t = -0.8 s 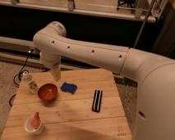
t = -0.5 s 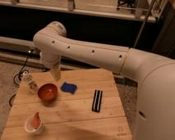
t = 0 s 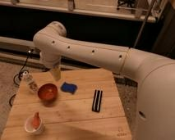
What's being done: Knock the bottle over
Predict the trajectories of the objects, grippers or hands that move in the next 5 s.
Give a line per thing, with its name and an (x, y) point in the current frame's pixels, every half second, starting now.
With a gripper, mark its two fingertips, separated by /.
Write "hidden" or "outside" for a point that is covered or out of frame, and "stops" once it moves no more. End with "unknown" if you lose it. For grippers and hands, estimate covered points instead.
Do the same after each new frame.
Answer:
robot's right gripper: (43, 65)/(58, 80) (43, 65)/(58, 80) (43, 65)/(58, 80) (26, 66)/(44, 81) (23, 65)/(39, 78) (22, 65)/(38, 78) (22, 65)/(38, 78) (21, 64)/(39, 79) (23, 60)/(41, 76) (28, 52)/(36, 61) (20, 54)/(21, 55)

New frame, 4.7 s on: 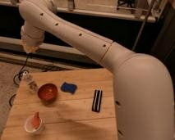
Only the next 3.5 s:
clear plastic bottle: (30, 82) (30, 82) (30, 82) (30, 82) (30, 82) (30, 82) (30, 82) (32, 85)
robot's right gripper: (26, 51)/(30, 56) (15, 56)/(16, 57) (14, 61)/(15, 62) (19, 69)/(20, 70) (20, 74)/(21, 75) (13, 74)/(13, 75) (11, 72)/(12, 73) (30, 74)/(31, 75)

